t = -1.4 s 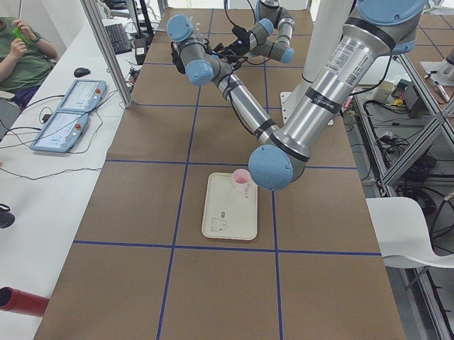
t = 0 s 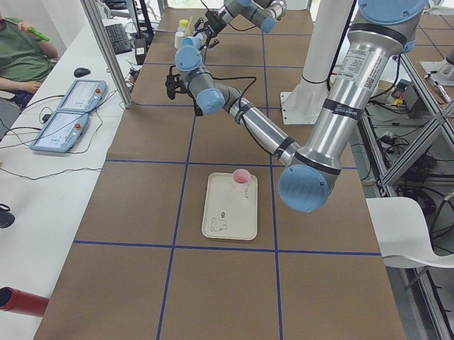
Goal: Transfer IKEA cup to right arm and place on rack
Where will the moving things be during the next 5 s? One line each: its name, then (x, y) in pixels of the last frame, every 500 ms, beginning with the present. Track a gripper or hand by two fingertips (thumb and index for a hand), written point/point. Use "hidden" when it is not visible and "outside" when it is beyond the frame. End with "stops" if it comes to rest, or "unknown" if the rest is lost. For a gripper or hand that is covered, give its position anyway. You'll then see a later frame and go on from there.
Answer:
light blue cup: (193, 42) (188, 29) (191, 15) (195, 5) (195, 10) (196, 15) (196, 21) (196, 25) (197, 29) stops
green-handled stick: (23, 27) (19, 29) (20, 27) (20, 26) (19, 29) (19, 31) (26, 30) (26, 28) (25, 27) (16, 26) (11, 25)
hand on the left: (36, 83)/(41, 86) (36, 85)/(40, 88) (35, 85)/(40, 88) (35, 85)/(40, 88) (35, 85)/(40, 88) (35, 85)/(40, 88) (36, 84)/(40, 87) (26, 70)/(32, 74) (16, 56)/(24, 60) (15, 51)/(23, 55) (15, 48)/(22, 52)
hand on the right: (24, 30)/(19, 26) (21, 30)/(16, 26) (21, 28)/(16, 23) (21, 27)/(16, 22) (20, 29)/(15, 24) (20, 31)/(15, 27) (30, 37)/(27, 32) (26, 40)/(23, 37) (22, 43)/(17, 41) (18, 34)/(13, 31) (15, 27)/(10, 23)
robot's left gripper: (200, 113)/(200, 94) (197, 125)/(198, 106) (196, 135)/(198, 115) (197, 137)/(199, 117) stops
robot's right gripper: (200, 50)/(193, 40) (196, 32)/(188, 23) (199, 11)/(190, 6) outside outside/(191, 2) (199, 5)/(192, 8) (199, 11)/(191, 14) (199, 13)/(191, 17) (200, 16)/(192, 20) stops

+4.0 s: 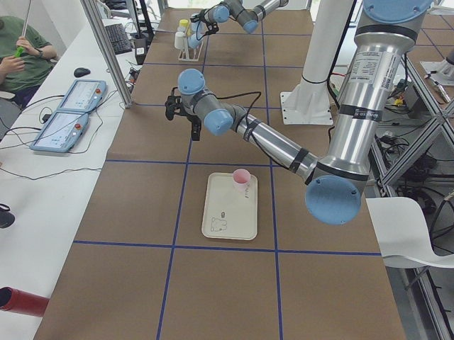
green-handled stick: (25, 27) (16, 26) (11, 25) (13, 26) (14, 27) (16, 29) (18, 30) (23, 33) (33, 38) (41, 43) (43, 44)
hand on the left: (16, 56)/(23, 59) (15, 51)/(23, 55) (16, 48)/(22, 52) (17, 48)/(24, 52) (20, 48)/(26, 52) (22, 48)/(29, 52) (25, 47)/(33, 51) (36, 51)/(44, 54) (61, 64)/(70, 63) (82, 74)/(91, 71) (81, 74)/(89, 71)
hand on the right: (22, 43)/(17, 41) (18, 34)/(13, 31) (15, 27)/(10, 23) (14, 24)/(9, 18) (14, 22)/(9, 15) (15, 21)/(11, 14) (17, 20)/(14, 13) (23, 24)/(20, 17) (37, 36)/(33, 32) (49, 47)/(45, 44) (52, 49)/(47, 46)
robot's left gripper: (197, 138)/(200, 119) (197, 138)/(200, 119) (198, 139)/(200, 119) (198, 139)/(200, 119) (197, 140)/(200, 121) (195, 163)/(202, 145) (200, 178)/(207, 160) (217, 189)/(223, 171) (233, 197)/(239, 179) (239, 194)/(244, 177) (240, 191)/(242, 180)
robot's right gripper: (200, 16)/(192, 20) (200, 17)/(193, 21) (201, 18)/(193, 21) (201, 18)/(192, 22) (200, 21)/(188, 24) (205, 30)/(192, 24) (208, 42)/(197, 31) (214, 56)/(206, 45) (222, 62)/(213, 52) stops

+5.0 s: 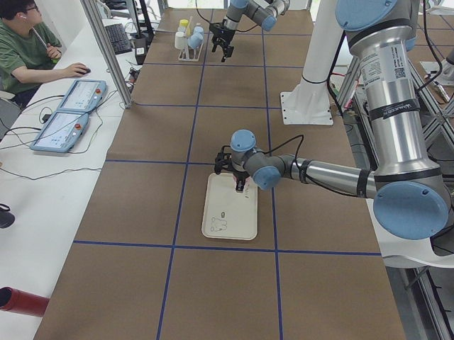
pink cup: (241, 180) (237, 176) (232, 172) (224, 152) (213, 117) hidden hidden hidden hidden hidden hidden
hand on the right: (52, 49)/(48, 47) (48, 43)/(44, 40) (44, 36)/(40, 33) (43, 33)/(38, 29) stops
robot's left gripper: (240, 192)/(242, 180) (240, 186)/(240, 185) (236, 185)/(236, 185) (219, 161)/(219, 160) (213, 123)/(213, 123) (214, 86)/(214, 86) (218, 72)/(218, 72) (223, 64)/(223, 64) stops
robot's right gripper: (223, 63)/(214, 53) (223, 62)/(214, 53) (223, 63)/(214, 54) (223, 63)/(213, 54) (216, 67)/(205, 58) (214, 66)/(203, 57) (219, 67)/(207, 56) (224, 71)/(212, 60) stops

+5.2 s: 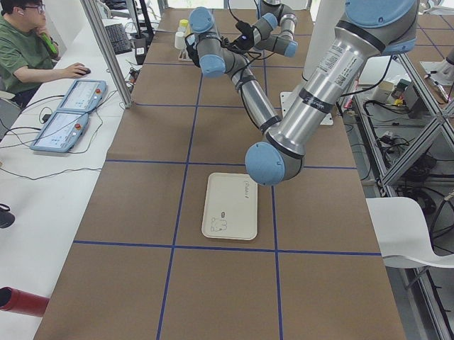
pink cup: hidden hidden hidden hidden hidden (194, 51) (197, 37) (200, 23) (201, 16) stops
robot's left gripper: (223, 61)/(223, 61) (223, 61)/(223, 61) (225, 65)/(221, 56) (222, 69)/(215, 50) (211, 88)/(206, 68) (200, 123)/(200, 104) (196, 144)/(200, 127) (196, 151)/(201, 133) (198, 153)/(203, 135) stops
robot's right gripper: (227, 70)/(214, 58) (223, 68)/(215, 59) (223, 68)/(215, 59) (220, 68)/(212, 59) (210, 67)/(203, 57) (200, 60)/(193, 50) (202, 42)/(194, 34) (205, 24)/(196, 18) (206, 10)/(198, 8) (204, 4)/(196, 4) (203, 5)/(195, 6)

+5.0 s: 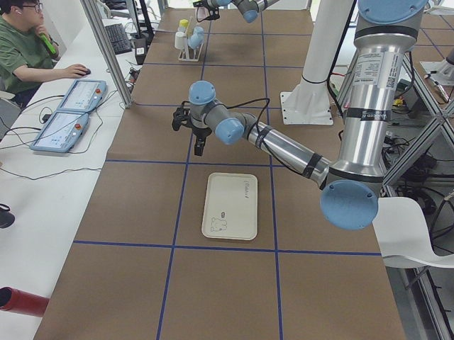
pink cup: (199, 13) (199, 17) (199, 20) (199, 22) (199, 24) stops
green-handled stick: (47, 42) (47, 42) (46, 42) (44, 41) (42, 41) (34, 36) (26, 32) (28, 28) (30, 24) stops
hand on the left: (81, 75)/(89, 72) (81, 75)/(89, 72) (81, 75)/(89, 72) (80, 75)/(88, 72) (78, 76)/(85, 73) (59, 81)/(65, 81) (41, 85)/(44, 89) stops
hand on the right: (40, 32)/(36, 28) (40, 32)/(36, 28) (39, 32)/(34, 27) (37, 31)/(33, 26) (35, 30)/(30, 25) (28, 27)/(24, 22) (21, 24)/(18, 19) stops
robot's left gripper: (200, 154)/(205, 136) (200, 155)/(205, 137) (200, 155)/(205, 137) (200, 156)/(205, 138) (200, 156)/(205, 138) (200, 156)/(205, 138) (200, 155)/(205, 137) (200, 153)/(205, 135) (199, 152)/(204, 134) (189, 161)/(197, 144) (181, 177)/(192, 159)
robot's right gripper: (203, 5)/(195, 6) (201, 7)/(194, 9) (199, 8)/(191, 10) (199, 10)/(191, 12) (200, 12)/(192, 14) (200, 13)/(192, 16) (201, 13)/(190, 16) (199, 14)/(188, 15) (202, 19)/(189, 13) (203, 28)/(194, 18) (200, 29)/(196, 21)

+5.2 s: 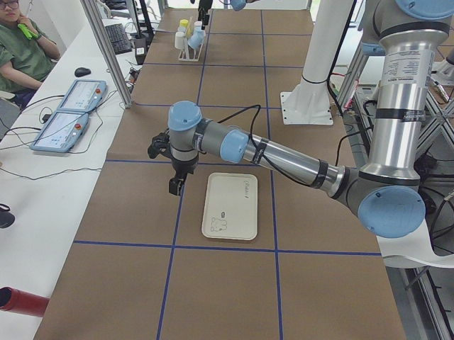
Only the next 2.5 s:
robot's left gripper: (178, 194)/(191, 174) (194, 243)/(204, 219) (213, 260)/(219, 233) (222, 253)/(226, 226) stops
robot's right gripper: (203, 30)/(200, 22) (210, 17)/(208, 10) (223, 9)/(222, 2) (233, 9)/(232, 3) stops

